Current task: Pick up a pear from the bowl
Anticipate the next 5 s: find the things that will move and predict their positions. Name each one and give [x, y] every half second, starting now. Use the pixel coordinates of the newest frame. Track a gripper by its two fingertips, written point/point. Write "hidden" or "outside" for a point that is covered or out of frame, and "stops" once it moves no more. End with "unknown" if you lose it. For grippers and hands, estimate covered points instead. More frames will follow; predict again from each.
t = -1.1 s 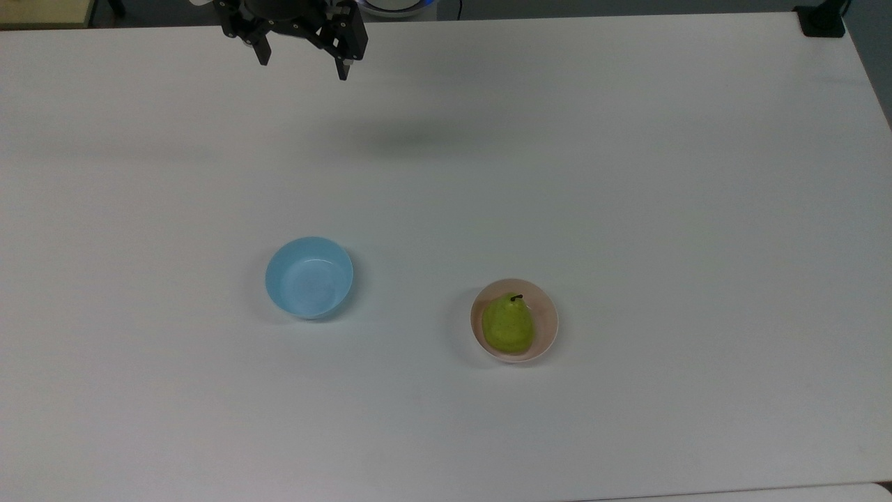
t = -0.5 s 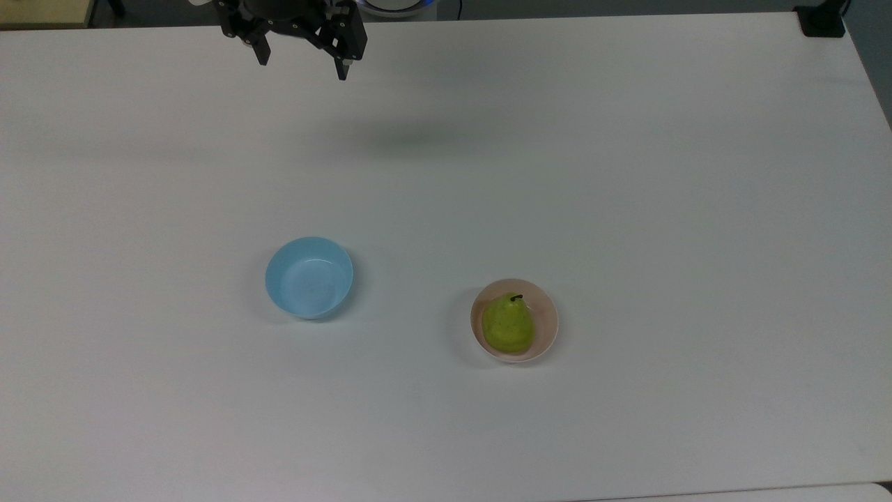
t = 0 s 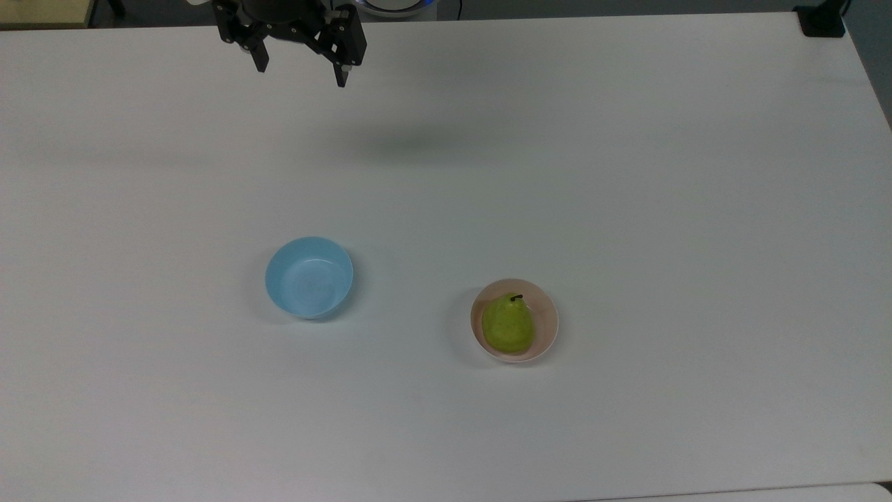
green pear: [507, 323] [507, 323] [507, 323] [507, 323] [508, 323] [508, 324] [505, 326] [509, 312] [434, 254] [390, 220] [385, 219]
gripper: [262, 65]/[336, 79] [316, 144]/[392, 152] [459, 250]/[532, 255] [489, 294]/[556, 298] [486, 307]/[549, 310] [480, 318]/[534, 322] [480, 322]/[527, 324] [488, 318]/[540, 320] [403, 256]/[454, 257] [365, 214]/[410, 214] [355, 210]/[410, 209]

